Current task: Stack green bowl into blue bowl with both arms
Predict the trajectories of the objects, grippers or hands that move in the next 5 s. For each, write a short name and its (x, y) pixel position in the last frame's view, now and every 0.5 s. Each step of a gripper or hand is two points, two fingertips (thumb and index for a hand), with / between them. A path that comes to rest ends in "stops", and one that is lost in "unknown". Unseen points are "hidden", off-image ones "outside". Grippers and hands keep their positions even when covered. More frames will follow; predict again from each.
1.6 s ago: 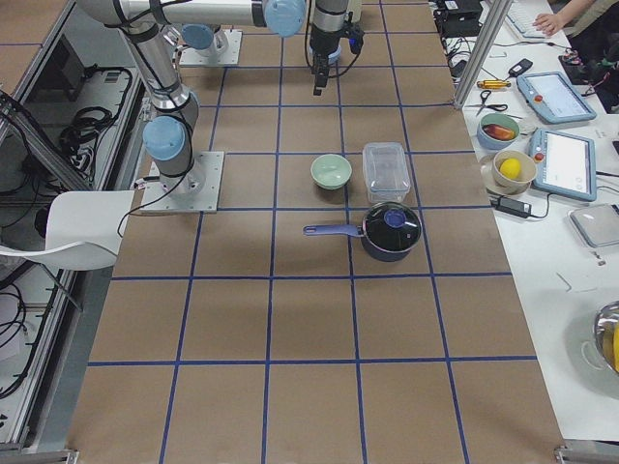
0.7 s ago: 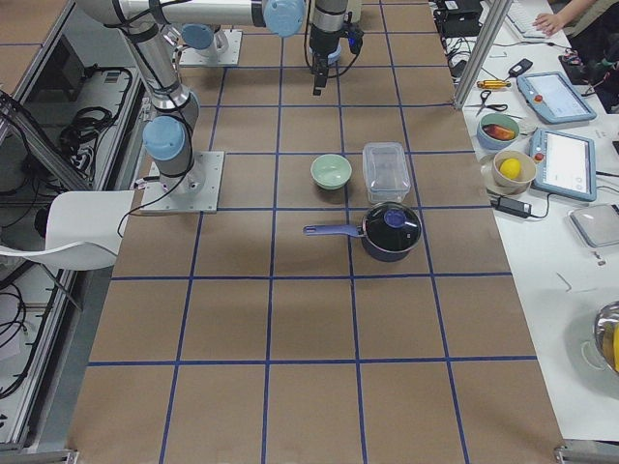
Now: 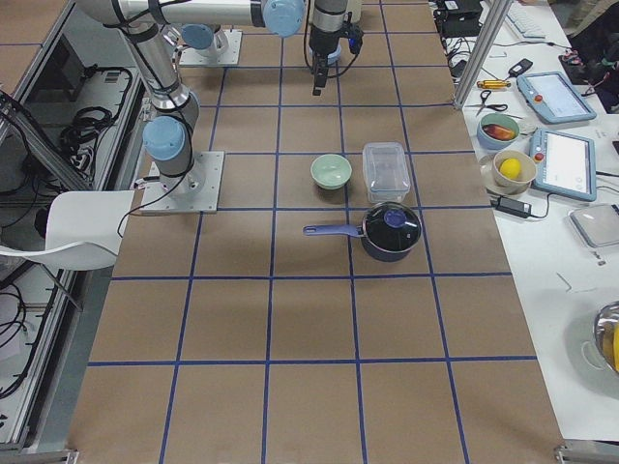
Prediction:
green bowl: (331, 171) (331, 171) (331, 171) (331, 171) (331, 171) (331, 171) (331, 171) (332, 171) (339, 168) (348, 163) (349, 158)
right gripper: (316, 95)/(318, 89) (317, 93)/(318, 87) (317, 92)/(318, 86) (318, 93)/(319, 87) (318, 94)/(319, 88) (326, 117)/(326, 111) (336, 148)/(336, 141) (347, 179)/(345, 171) (351, 187)/(350, 180) (354, 182)/(353, 177) (356, 176)/(355, 172)
left gripper: outside outside outside outside outside outside outside (321, 66)/(321, 59) (324, 66)/(324, 60) (329, 69)/(329, 65) (335, 82)/(335, 78)
hand on the left: outside outside (542, 10)/(537, 16) (544, 17)/(547, 25) (546, 24)/(558, 35) stops
hand on the right: outside outside (606, 11)/(605, 16) (591, 28)/(593, 34) (576, 44)/(581, 52) (572, 48)/(577, 56) stops

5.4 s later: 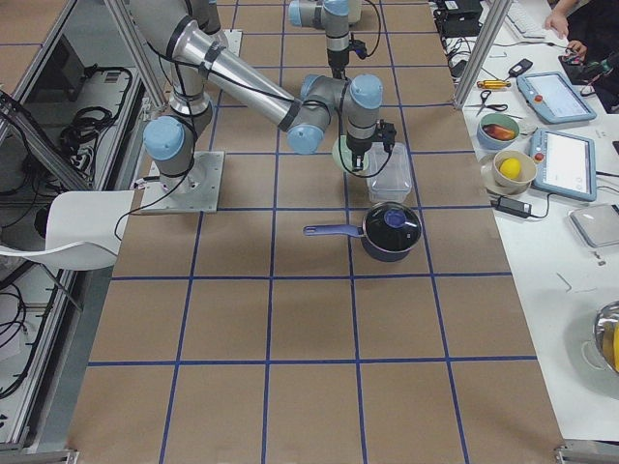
green bowl: (350, 154) (356, 137) (362, 121) (366, 104) (360, 86) (353, 83) (346, 86) (342, 91) (341, 98) stops
right gripper: (358, 171)/(357, 167) (363, 154)/(362, 150) (369, 137)/(368, 133) (373, 118)/(372, 114) (370, 94)/(369, 90) (364, 90)/(363, 86) (357, 93)/(356, 89) (356, 96)/(355, 91) (359, 98)/(357, 92) (345, 102)/(345, 96) (332, 107)/(333, 100)
hand on the left: (546, 26)/(560, 38) (546, 26)/(560, 38) (546, 26)/(560, 38) (546, 26)/(560, 38) (546, 26)/(560, 38) (545, 23)/(552, 33) (543, 19)/(542, 26) (542, 17)/(536, 24) stops

